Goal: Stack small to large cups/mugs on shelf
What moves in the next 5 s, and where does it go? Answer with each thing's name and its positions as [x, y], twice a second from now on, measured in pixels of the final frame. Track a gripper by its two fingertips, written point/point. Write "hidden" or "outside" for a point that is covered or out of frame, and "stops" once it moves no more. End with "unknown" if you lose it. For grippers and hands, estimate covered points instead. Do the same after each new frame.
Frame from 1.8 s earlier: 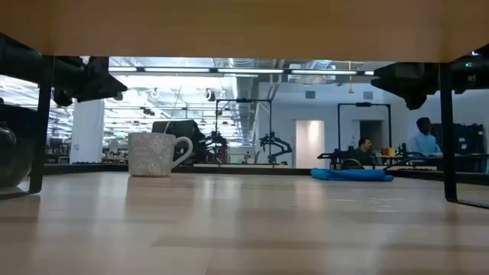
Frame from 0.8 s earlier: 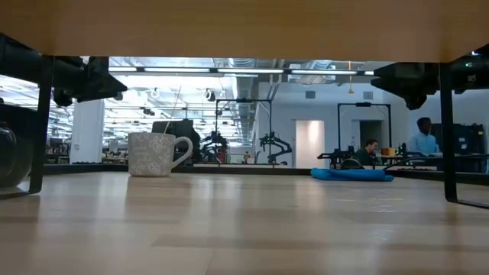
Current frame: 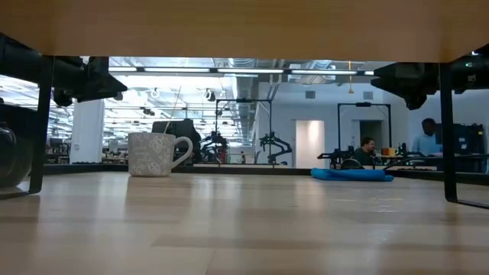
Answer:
left gripper: [127, 89]/[125, 89] [127, 89]/[125, 89] [127, 89]/[125, 89] [126, 89]/[124, 89] [126, 89]/[124, 89] [126, 89]/[124, 89] [126, 89]/[124, 89] [126, 89]/[124, 89] [127, 88]/[124, 88] [128, 85]/[129, 81] [131, 77]/[136, 67]

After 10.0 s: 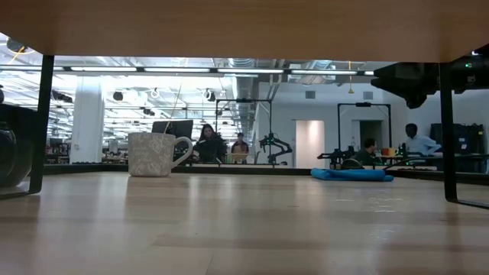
left gripper: outside outside outside outside outside outside outside [60, 71]/[42, 60] [58, 75]/[43, 67] [57, 95]/[37, 88] [46, 107]/[21, 97]

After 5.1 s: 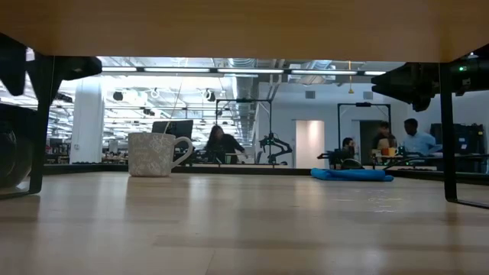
large dark green mug: [9, 145] [9, 145] [10, 146] [13, 147] [19, 148] [32, 149] [50, 150] [63, 150] stops
left gripper: [44, 106]/[17, 95] [36, 117]/[7, 112] [18, 128]/[3, 124] [9, 139]/[2, 136] [24, 143]/[18, 141] [51, 145]/[48, 145] [73, 141]/[73, 141] [96, 115]/[96, 114] [93, 91]/[82, 94] [76, 85]/[52, 86] [65, 97]/[32, 95]

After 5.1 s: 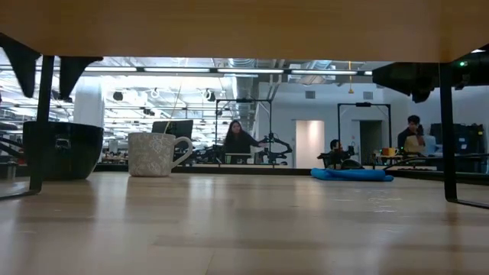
large dark green mug: [63, 150] [63, 150] [63, 150] [63, 150] [63, 150] [64, 150] [68, 149] [70, 139] [76, 113] [87, 88] hidden
left gripper: [63, 100]/[29, 98] [75, 109]/[41, 110] [78, 119]/[44, 118] [75, 125]/[44, 123] [79, 141]/[50, 142] [73, 145]/[54, 147] [65, 144]/[56, 147] [63, 134]/[56, 135] [67, 107]/[61, 107] [80, 80]/[74, 80] outside
right gripper: [372, 79]/[372, 72] [373, 75]/[373, 67] [374, 68]/[374, 61] stops

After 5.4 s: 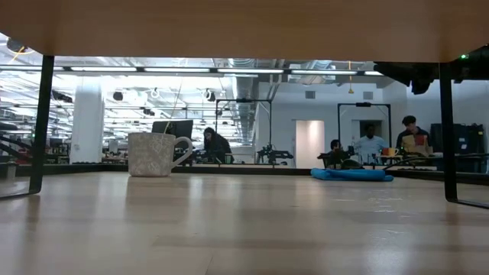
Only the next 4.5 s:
right gripper: [374, 68]/[374, 61] [373, 80]/[373, 72] [373, 92]/[372, 83] stops

